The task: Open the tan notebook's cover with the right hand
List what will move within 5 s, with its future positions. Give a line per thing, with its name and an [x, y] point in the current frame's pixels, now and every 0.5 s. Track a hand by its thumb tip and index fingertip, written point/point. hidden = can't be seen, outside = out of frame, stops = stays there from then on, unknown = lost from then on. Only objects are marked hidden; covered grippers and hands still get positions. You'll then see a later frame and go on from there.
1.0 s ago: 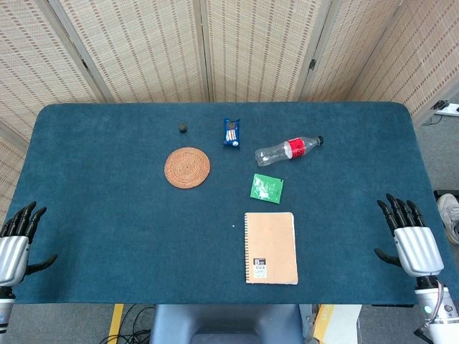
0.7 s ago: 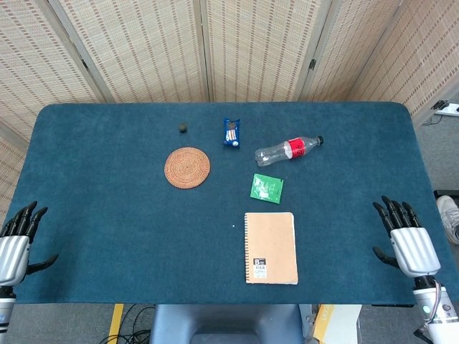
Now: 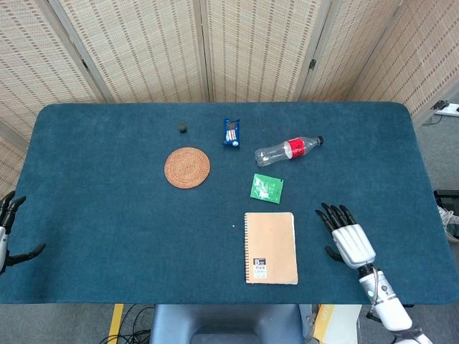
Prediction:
tan spiral notebook: [271, 248] [271, 248] [271, 248] [271, 248] [271, 248] [271, 248] [263, 246] [262, 245] [252, 245] [238, 246] [238, 247]
left robot hand: [45, 244]/[25, 196] [34, 242]/[12, 194] [37, 240]/[14, 193] [35, 240]/[13, 193] [36, 240]/[13, 193] [37, 240]/[14, 193] [29, 238]/[3, 192] [16, 236]/[0, 192] [7, 234]/[0, 192] outside outside
right robot hand: [326, 247]/[316, 211] [306, 243]/[296, 206] [299, 243]/[290, 206] [294, 242]/[286, 205] [294, 242]/[286, 205] [292, 242]/[284, 205] [283, 240]/[273, 201] [265, 235]/[249, 194] [233, 229]/[215, 191] [214, 227]/[196, 192] [242, 221]/[227, 183]

